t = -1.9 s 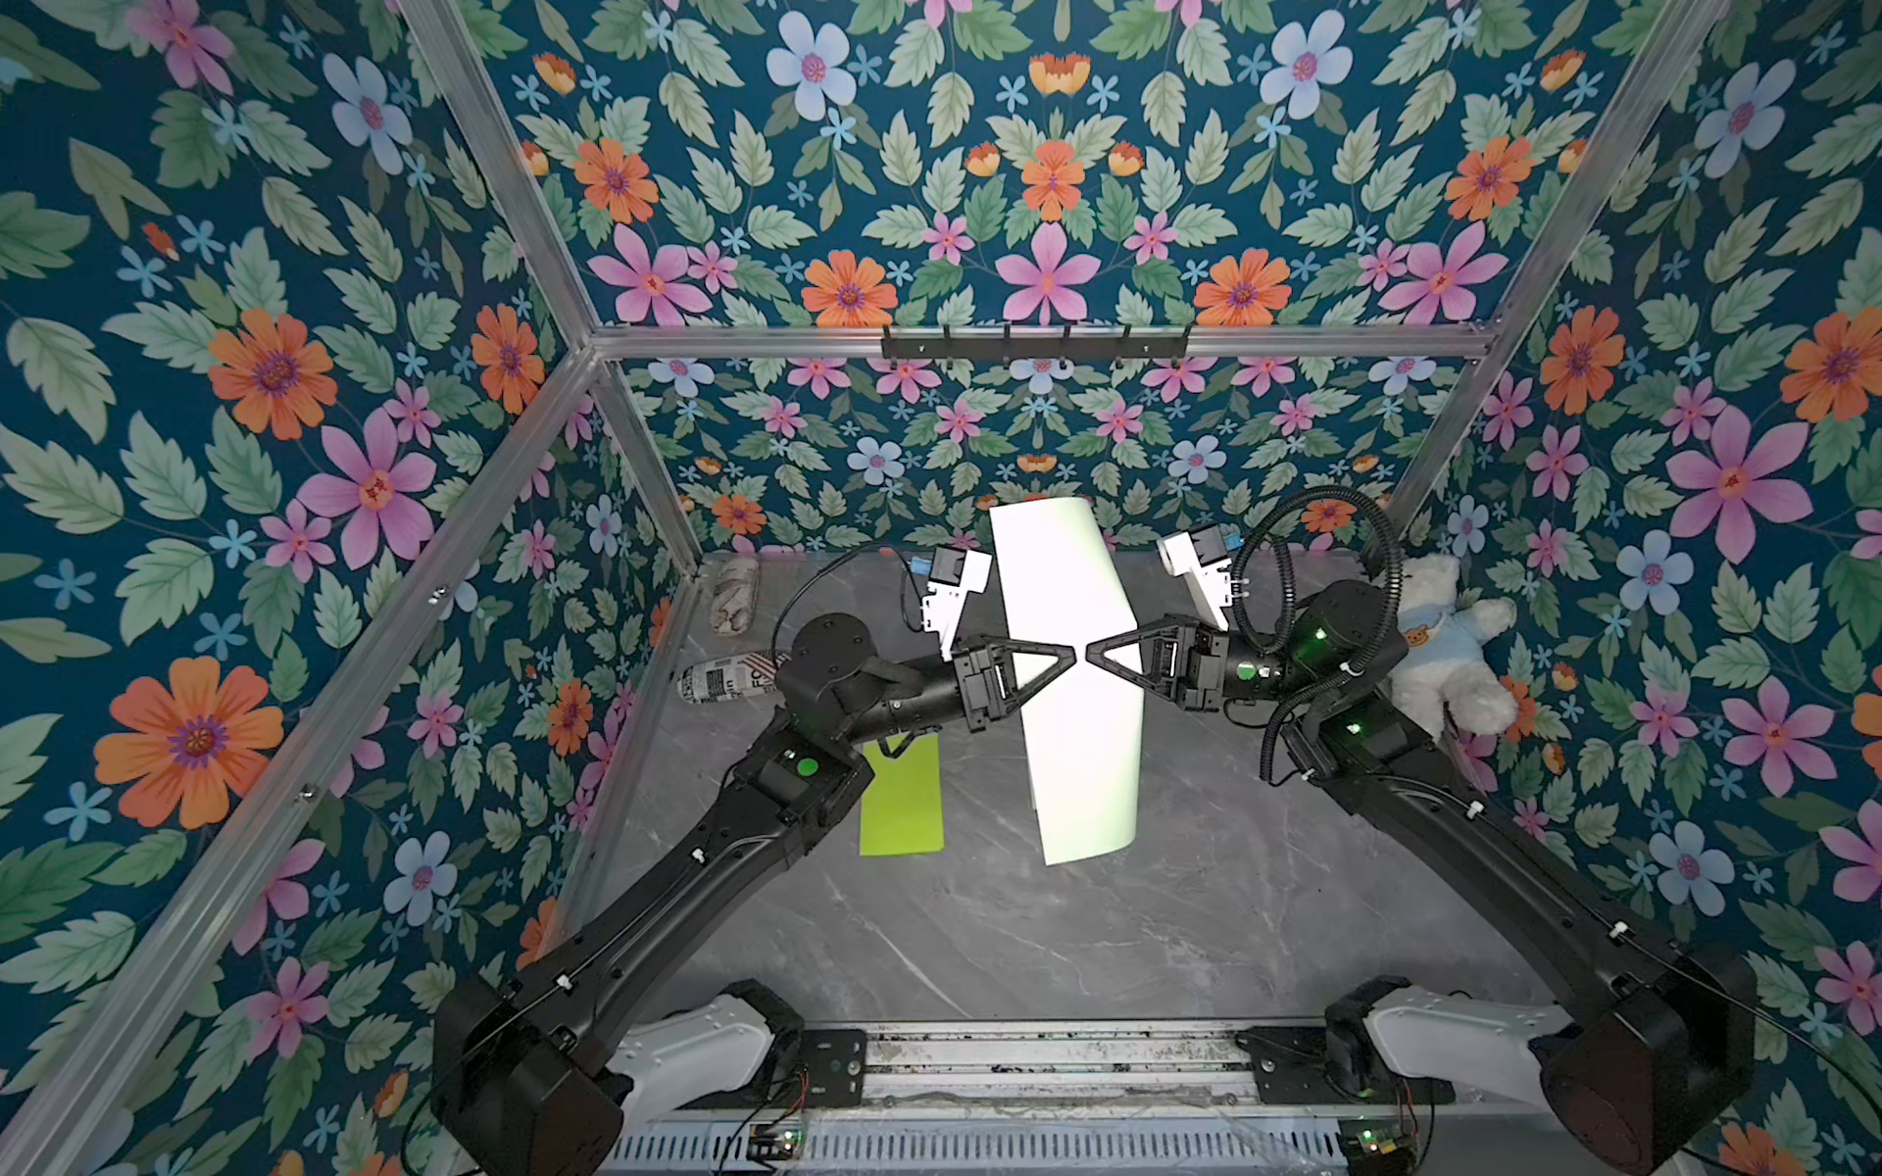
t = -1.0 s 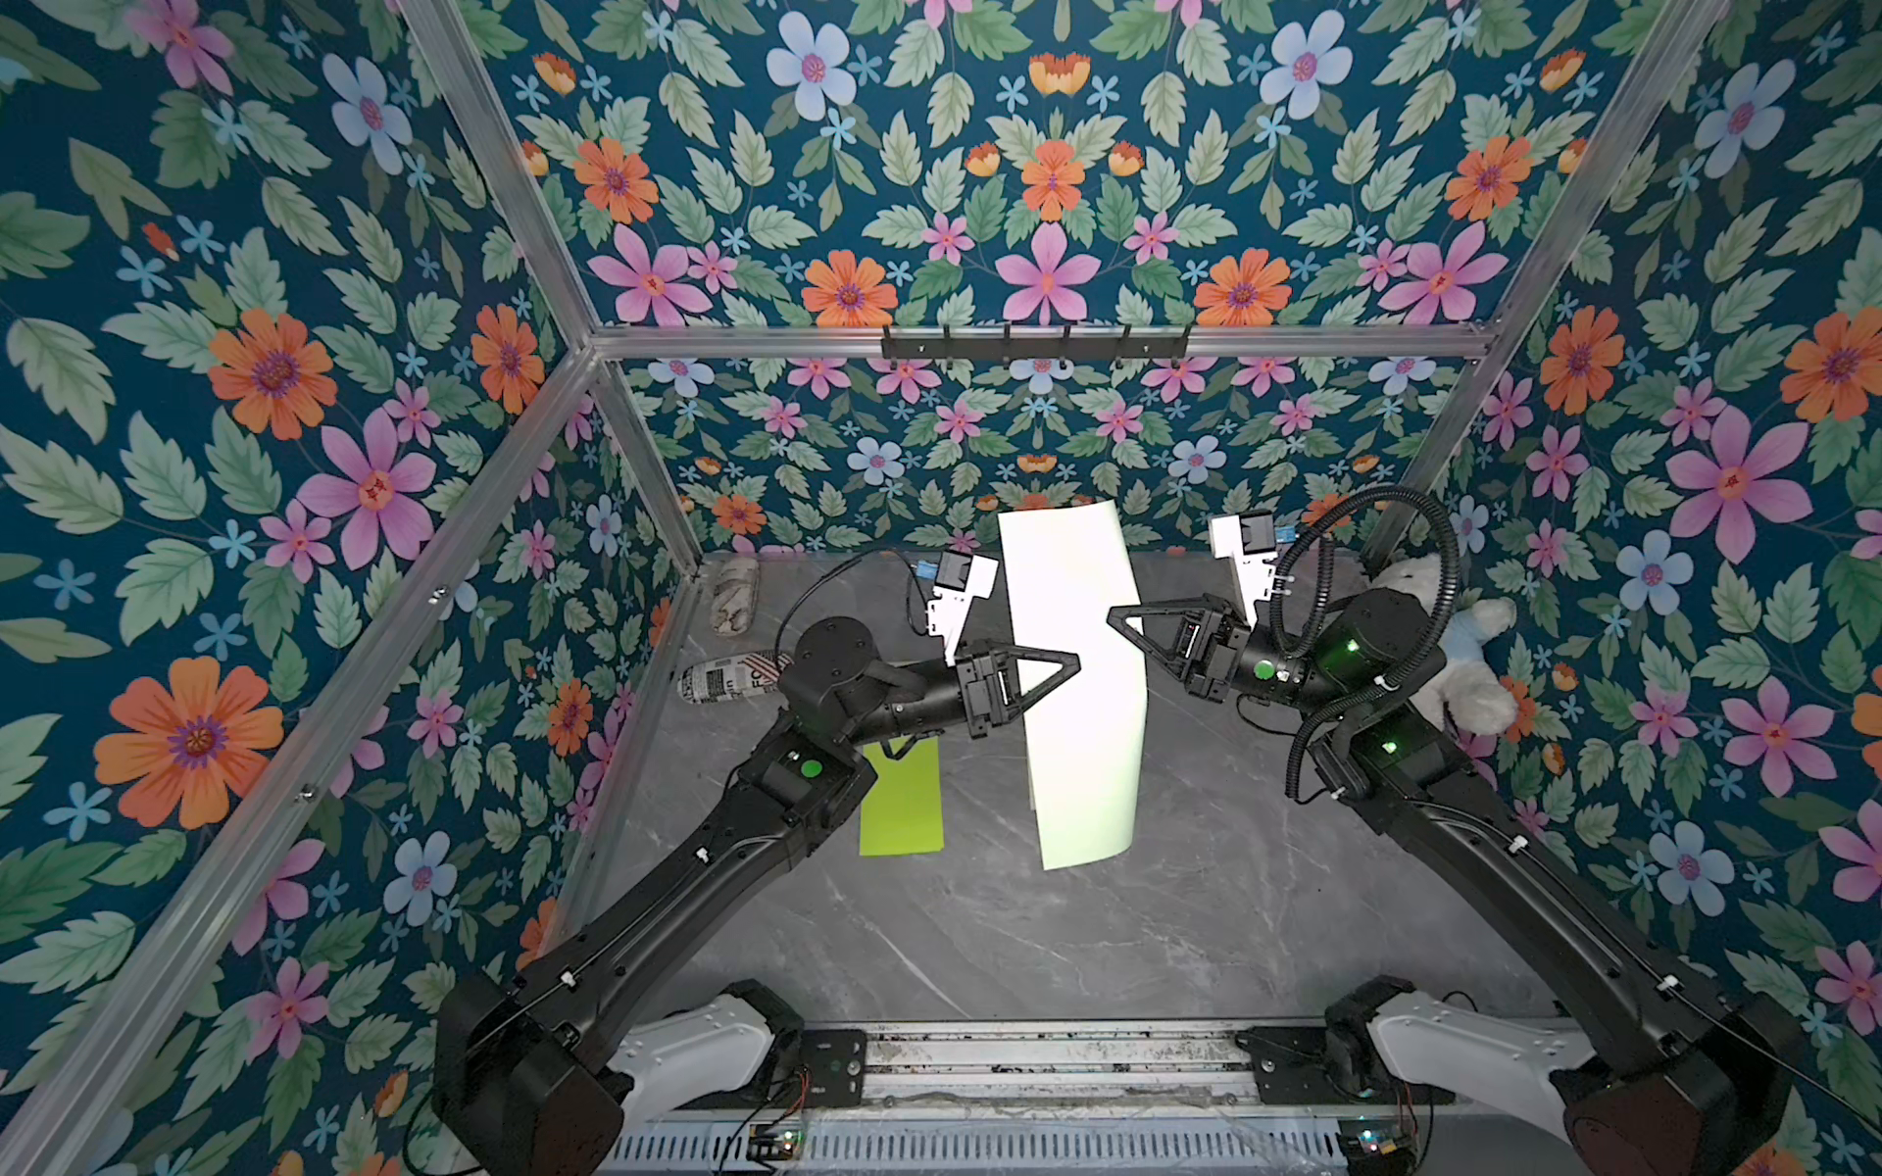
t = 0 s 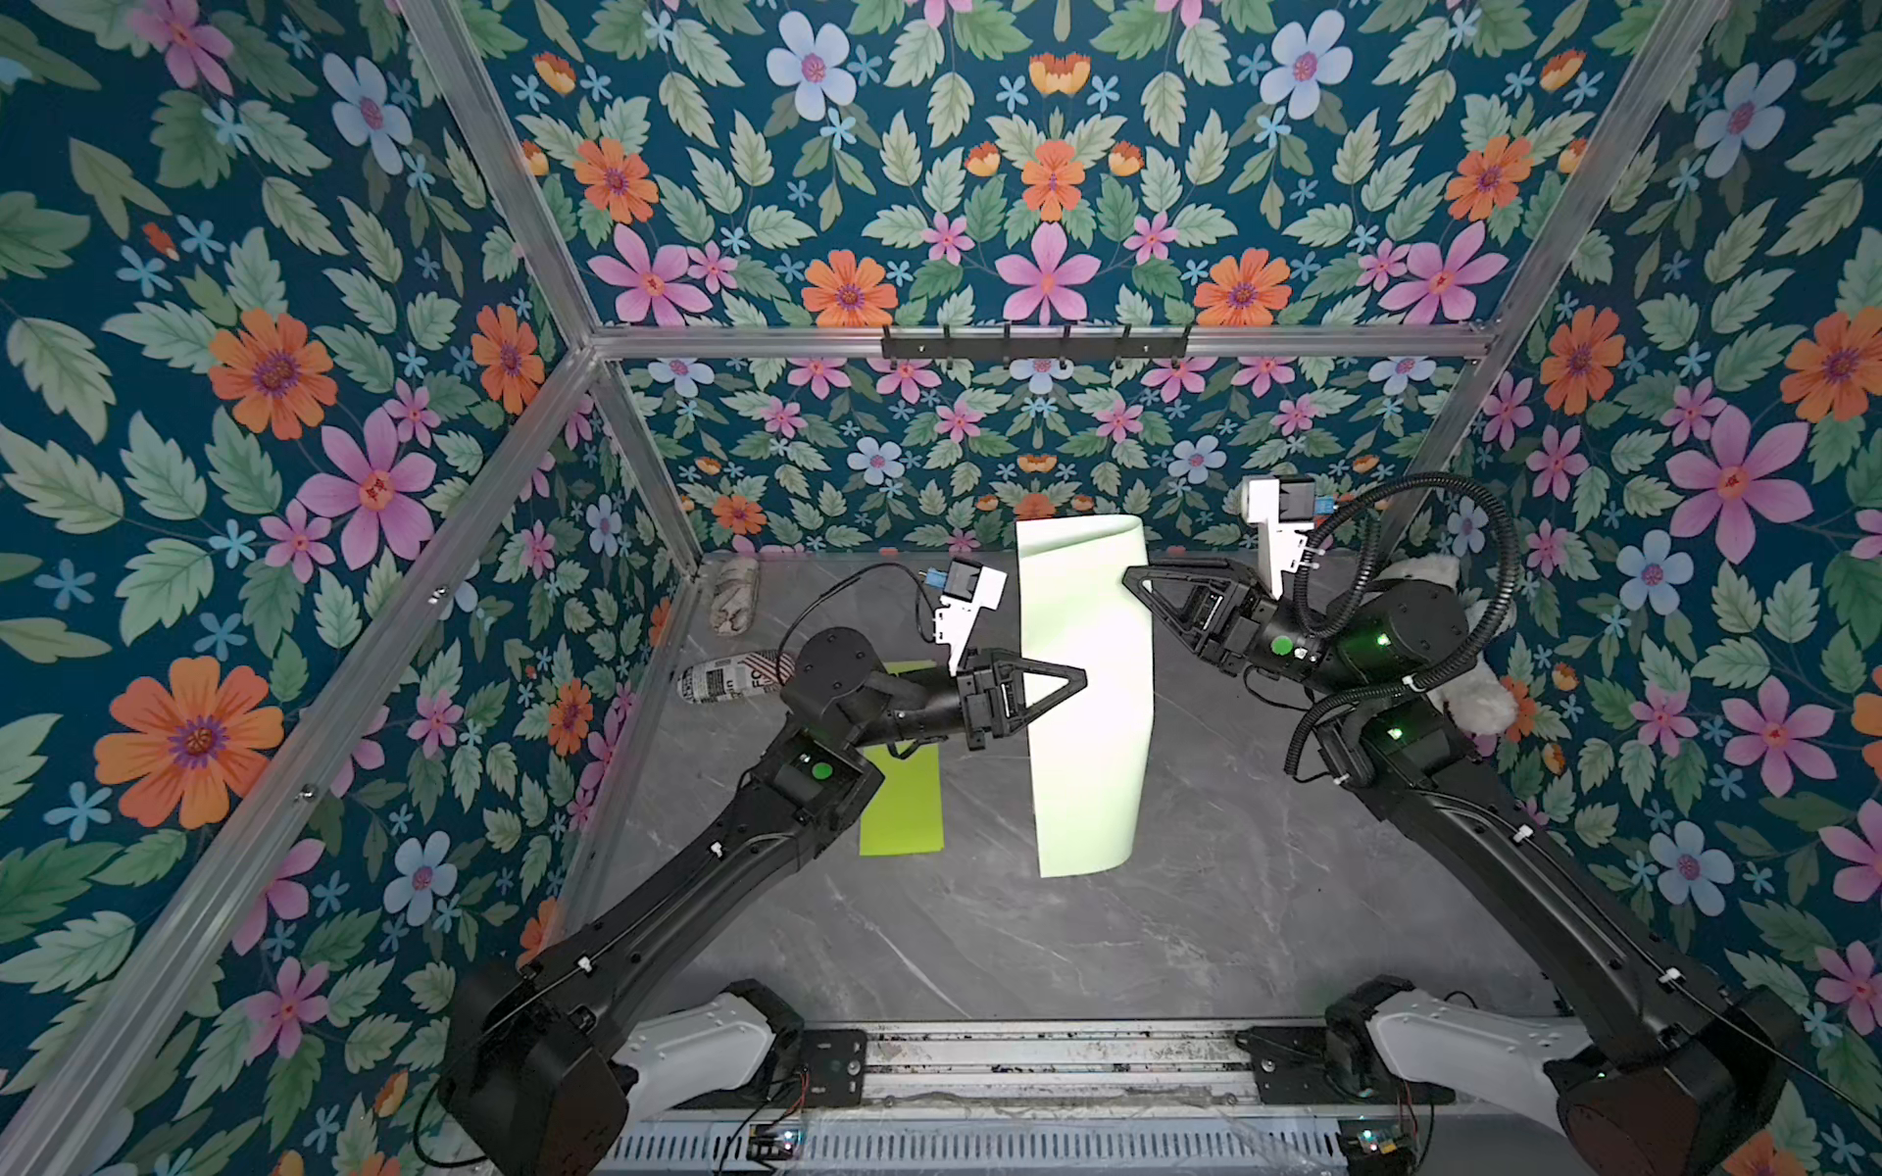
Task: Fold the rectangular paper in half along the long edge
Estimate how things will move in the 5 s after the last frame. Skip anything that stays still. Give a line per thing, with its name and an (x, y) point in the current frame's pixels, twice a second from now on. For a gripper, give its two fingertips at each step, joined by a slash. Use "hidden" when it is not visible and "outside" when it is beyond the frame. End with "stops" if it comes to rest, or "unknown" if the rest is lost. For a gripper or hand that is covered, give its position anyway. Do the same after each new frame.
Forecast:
robot's left gripper: (1085, 676)/(1085, 676) (1090, 683)/(1090, 683) (1095, 689)/(1095, 689) (1096, 689)/(1096, 689) (1096, 659)/(1096, 659) (1104, 654)/(1104, 654) stops
robot's right gripper: (1127, 573)/(1126, 567) (1126, 560)/(1126, 558) (1134, 547)/(1133, 545) (1149, 553)/(1147, 546) (1136, 660)/(1133, 652) (1157, 669)/(1151, 658) (1143, 669)/(1142, 665) (1160, 709)/(1155, 702) (1157, 718)/(1156, 717) (1152, 735)/(1151, 734) (1159, 755)/(1159, 754)

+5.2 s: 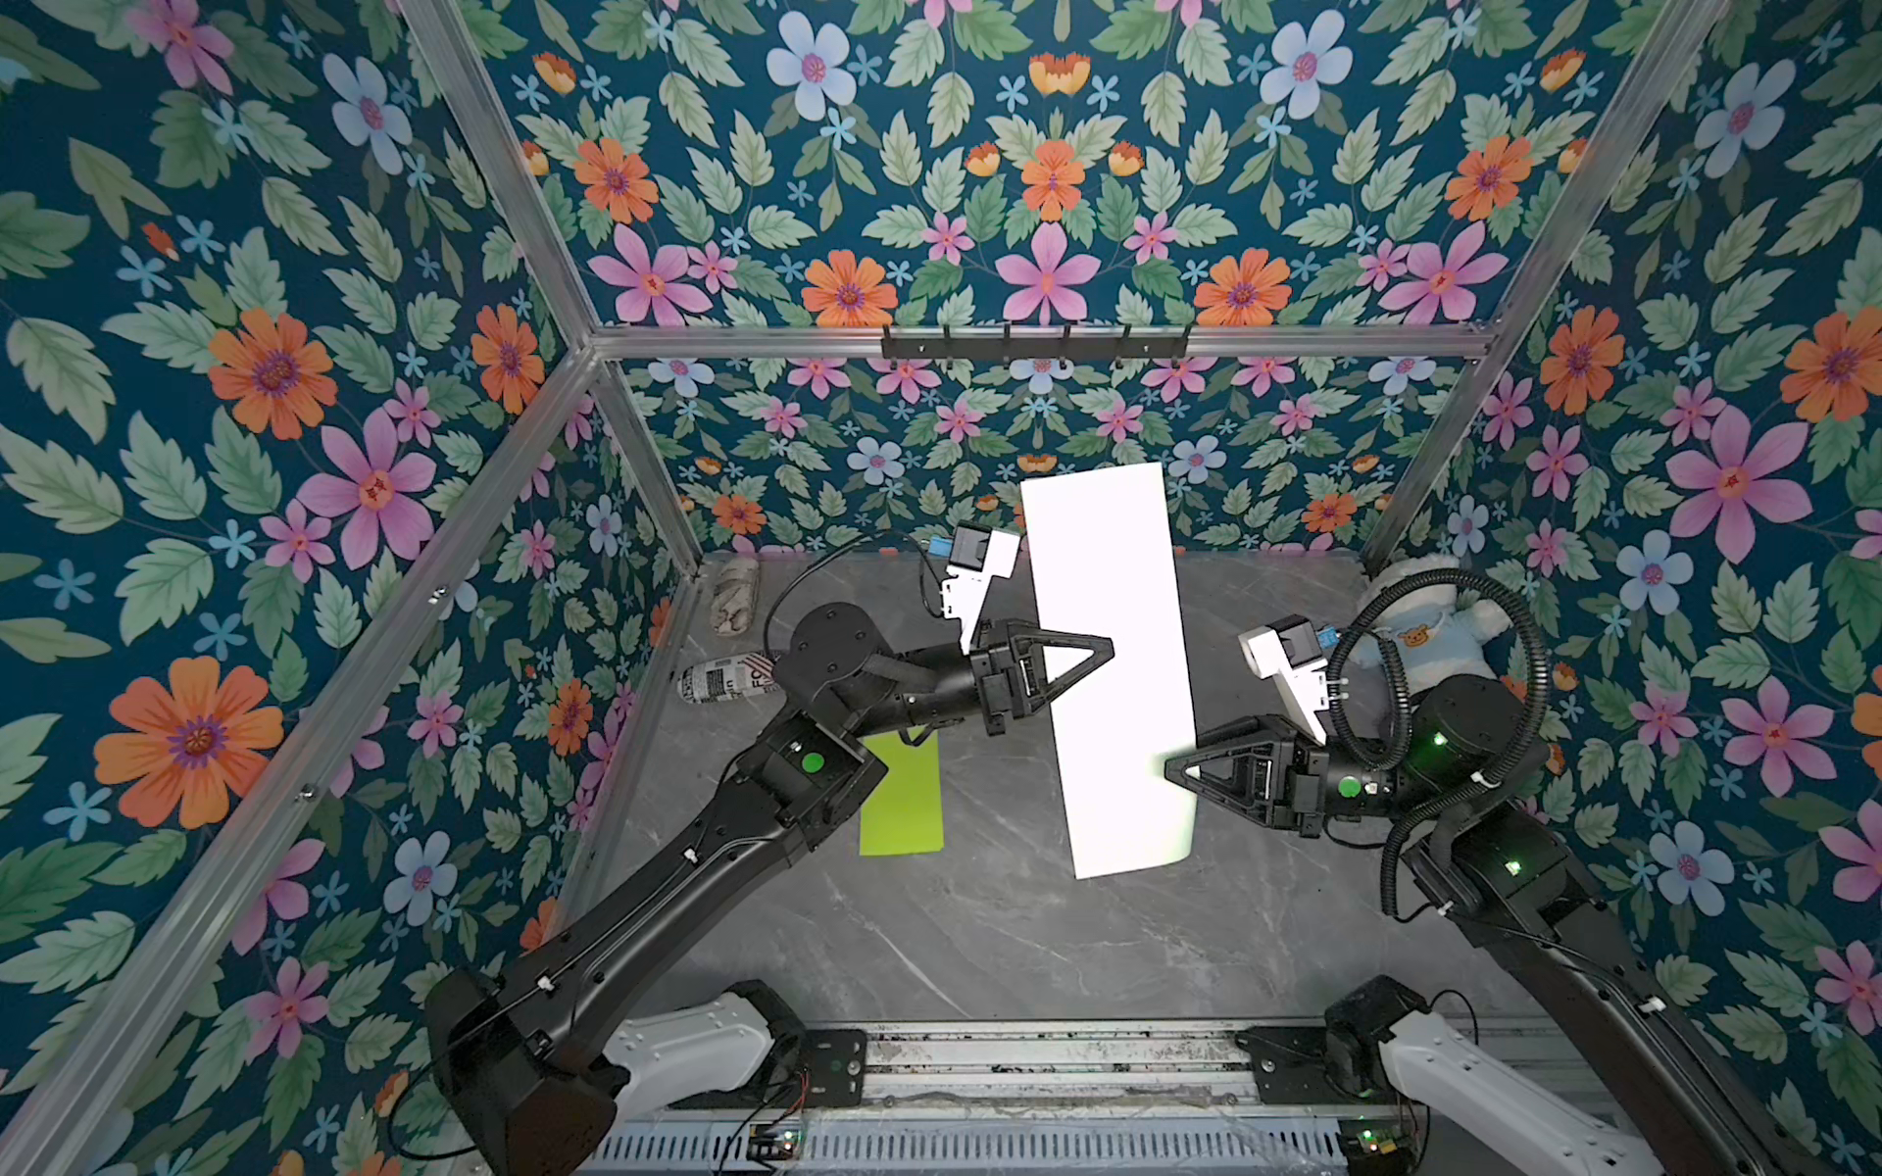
pale green paper: (1112, 670) (1115, 664) (1119, 663) (1114, 654) (1105, 644) (1060, 667) (990, 727) (1011, 732) stops
robot's left gripper: (1113, 647)/(1113, 647) (1113, 647)/(1113, 647) (1116, 639)/(1116, 639) (1120, 634)/(1120, 634) (1120, 633)/(1120, 633) (1068, 620)/(1068, 620) (979, 710)/(979, 710) (1005, 714)/(1039, 725) (977, 700)/(1046, 703) (749, 690)/(830, 676) (709, 751)/(780, 734)
robot's right gripper: (1166, 765)/(1160, 757) (1170, 786)/(1169, 783) (1179, 808)/(1178, 807) (1184, 825)/(1183, 824) (1185, 830)/(1181, 824) (1212, 714)/(1229, 715) (1235, 722)/(1253, 727) (1252, 729)/(1282, 736) (1263, 690)/(1340, 724) (1297, 693)/(1372, 730) (1301, 715)/(1373, 750)

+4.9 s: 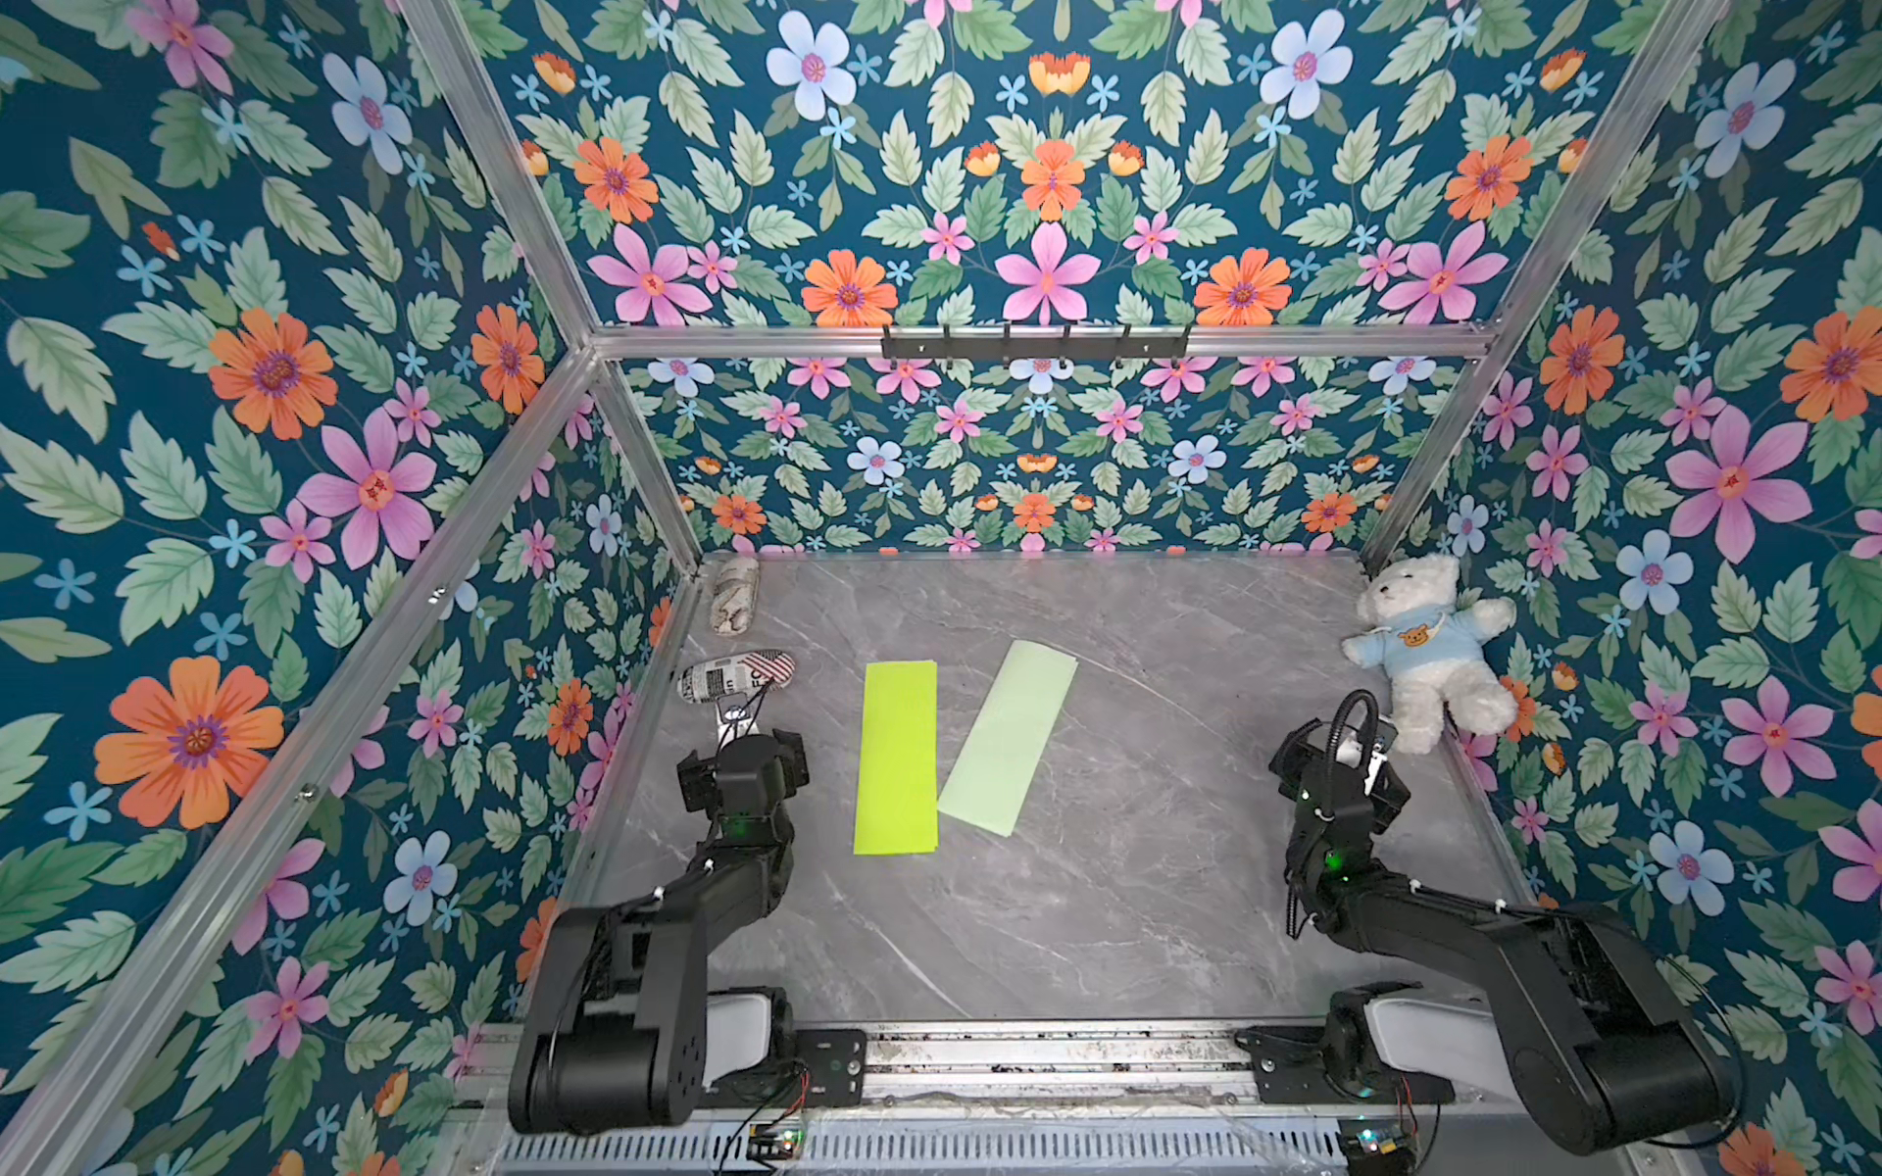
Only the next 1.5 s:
robot's left gripper: (698, 753)/(771, 735) (740, 732)/(809, 722) stops

